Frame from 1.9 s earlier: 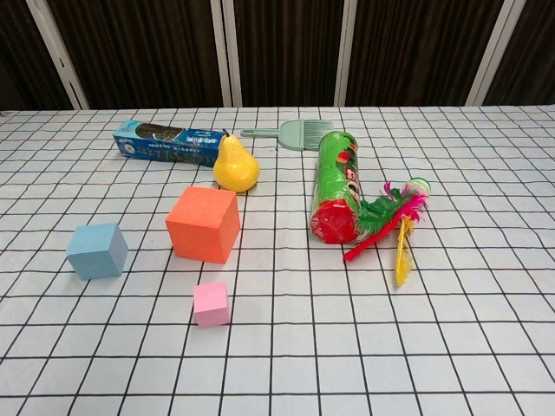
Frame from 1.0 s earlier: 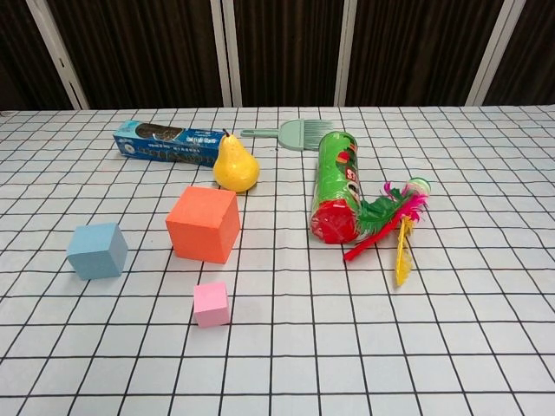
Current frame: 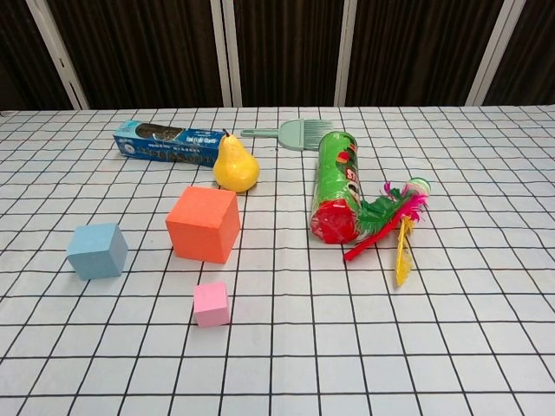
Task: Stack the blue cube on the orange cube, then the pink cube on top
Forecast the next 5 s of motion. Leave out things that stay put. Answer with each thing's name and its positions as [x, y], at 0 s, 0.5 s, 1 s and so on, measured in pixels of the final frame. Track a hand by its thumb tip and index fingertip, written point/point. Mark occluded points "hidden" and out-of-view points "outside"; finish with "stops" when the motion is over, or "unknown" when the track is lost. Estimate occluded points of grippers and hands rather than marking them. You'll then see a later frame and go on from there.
blue cube: [97, 251] [97, 251] [97, 251] [97, 251] [97, 251] [98, 249] [101, 245] [101, 244] [111, 236] [133, 196] [172, 179]
robot hand: outside outside [50, 250]/[72, 197] [62, 261]/[84, 209] [81, 269]/[100, 218] [84, 261]/[102, 212] [88, 260]/[106, 212] [96, 255]/[111, 218] [106, 246]/[120, 210] [128, 207]/[143, 166] [169, 189]/[183, 149]

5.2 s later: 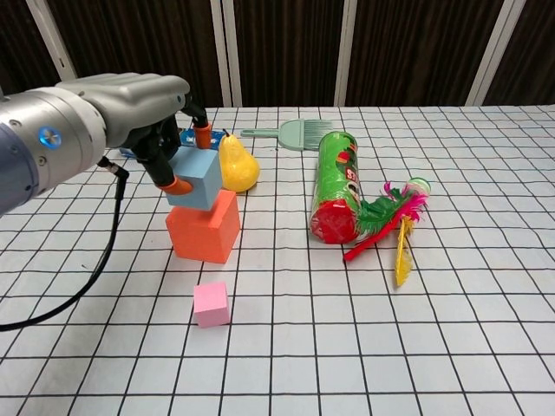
blue cube: [192, 178] [191, 182] [189, 186] [191, 189] [193, 190] [194, 188] [200, 186] [199, 190] [199, 190] [198, 191] [194, 185]
robot hand: [191, 188]/[204, 149] [190, 192]/[202, 154] [188, 197]/[200, 159] [191, 199]/[203, 161] [193, 200]/[205, 163] [194, 197]/[207, 161] [195, 194]/[210, 159] [189, 192]/[205, 159] [187, 194]/[205, 158] [186, 196]/[201, 161] [181, 191]/[194, 155]

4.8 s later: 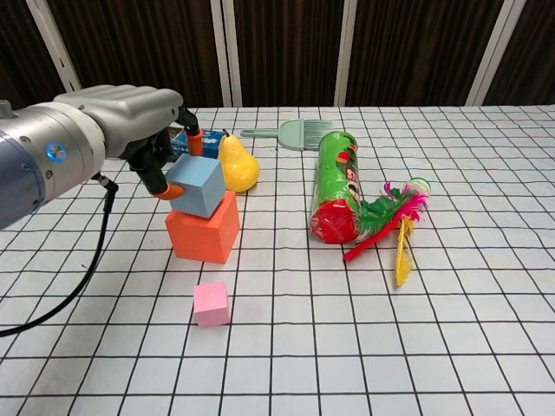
robot hand: [182, 191]/[196, 155] [179, 192]/[192, 155] [178, 193]/[188, 157] [181, 196]/[191, 159] [180, 198]/[191, 162] [180, 199]/[193, 160] [179, 196]/[197, 137] [114, 213]/[148, 147] [102, 264]/[141, 200] [131, 320]/[170, 253] [163, 334]/[200, 265]

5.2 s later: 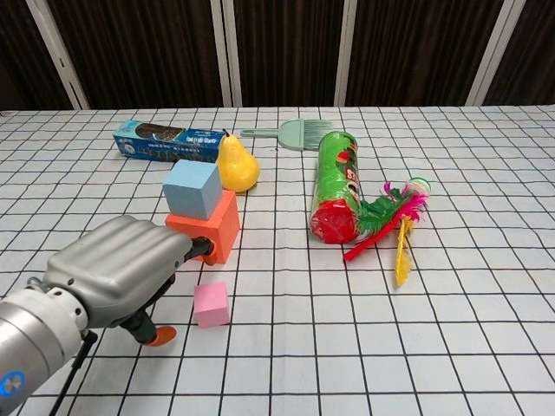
pink cube: [212, 304] [212, 304] [210, 302] [208, 300] [208, 301] [208, 301] [208, 301] [208, 301] [206, 301] [216, 291] [226, 214]
robot hand: [175, 332]/[211, 263] [209, 325]/[243, 258] [206, 315]/[240, 250] [202, 310]/[238, 246] [204, 320]/[239, 257] [193, 313]/[220, 258] [190, 316]/[212, 268] [196, 319]/[216, 275] [197, 317]/[214, 281] [207, 305]/[223, 271] [216, 227]/[233, 189]

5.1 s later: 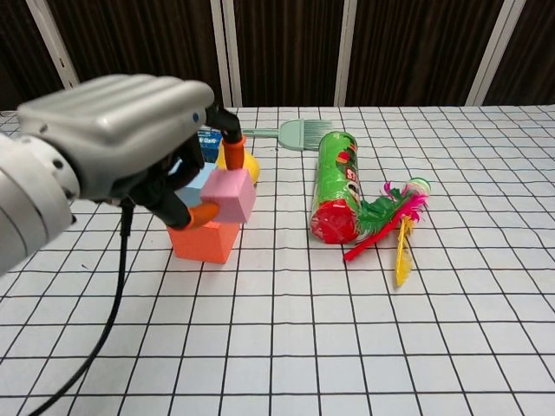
pink cube: [228, 196] [180, 136] [173, 137] [179, 146] [184, 152] [183, 153] [185, 157] stops
robot hand: [218, 208]/[235, 170] [171, 146]/[186, 111] [165, 145]/[178, 114] [172, 153]/[185, 125] [175, 158]/[191, 131] [173, 159]/[190, 132] [177, 164]/[192, 137] [177, 166]/[193, 139] [176, 166]/[191, 140] [178, 170]/[194, 142] [178, 168]/[200, 132]

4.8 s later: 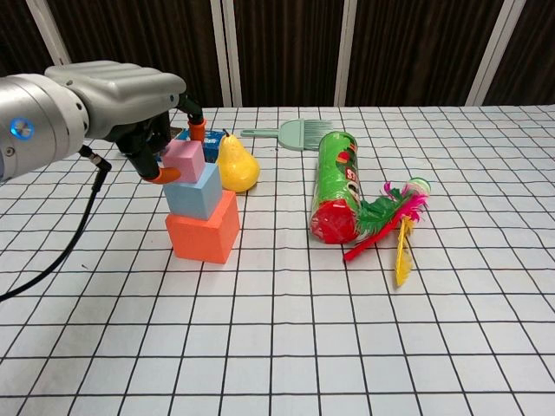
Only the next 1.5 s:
robot hand: [179, 174]/[198, 143] [175, 158]/[203, 115] [121, 123]/[160, 77] outside

